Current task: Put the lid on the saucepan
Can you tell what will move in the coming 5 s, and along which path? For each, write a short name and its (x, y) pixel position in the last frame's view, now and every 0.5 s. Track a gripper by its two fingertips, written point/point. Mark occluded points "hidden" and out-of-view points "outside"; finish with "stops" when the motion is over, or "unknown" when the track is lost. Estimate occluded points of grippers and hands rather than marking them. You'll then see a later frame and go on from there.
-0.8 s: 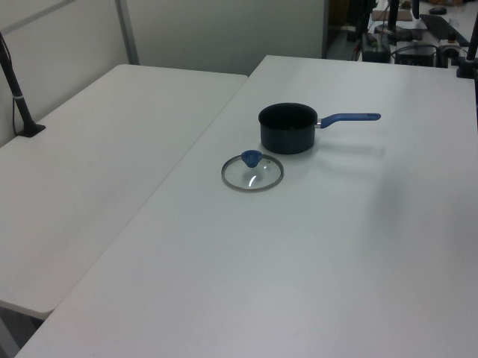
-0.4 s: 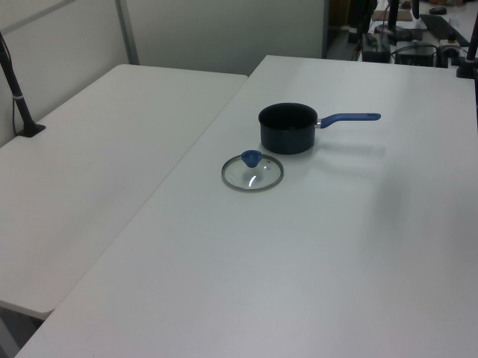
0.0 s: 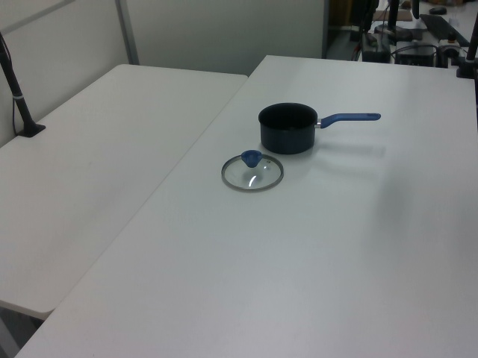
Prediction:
glass lid with blue knob: (252, 171) (252, 171) (252, 171) (252, 171) (252, 171) (252, 171) (252, 171) (252, 171) (254, 170) (253, 167) (246, 151)
gripper: (365, 31)/(354, 42) (366, 35)/(355, 46) (366, 35)/(355, 46) (364, 39)/(356, 51) (330, 68)/(317, 82) (288, 121)/(265, 133) (274, 148)/(246, 158) (268, 154)/(239, 159) (267, 158)/(239, 163) (263, 160)/(243, 163) (254, 139)/(233, 141)

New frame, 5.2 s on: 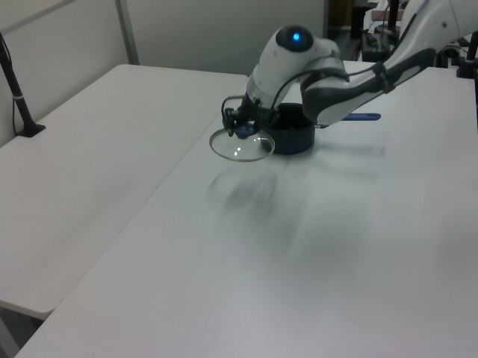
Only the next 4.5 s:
glass lid with blue knob: (242, 142) (269, 106) (292, 86) (287, 87) (288, 107) (289, 105) (290, 108) (290, 113) stops
gripper: (251, 132)/(230, 134) (273, 95)/(253, 100) (294, 73)/(282, 82) (289, 76)/(278, 85) (290, 97)/(280, 106) (291, 92)/(281, 101) (292, 100)/(283, 110) (292, 104)/(282, 113) (294, 89)/(277, 100) (333, 42)/(314, 54)

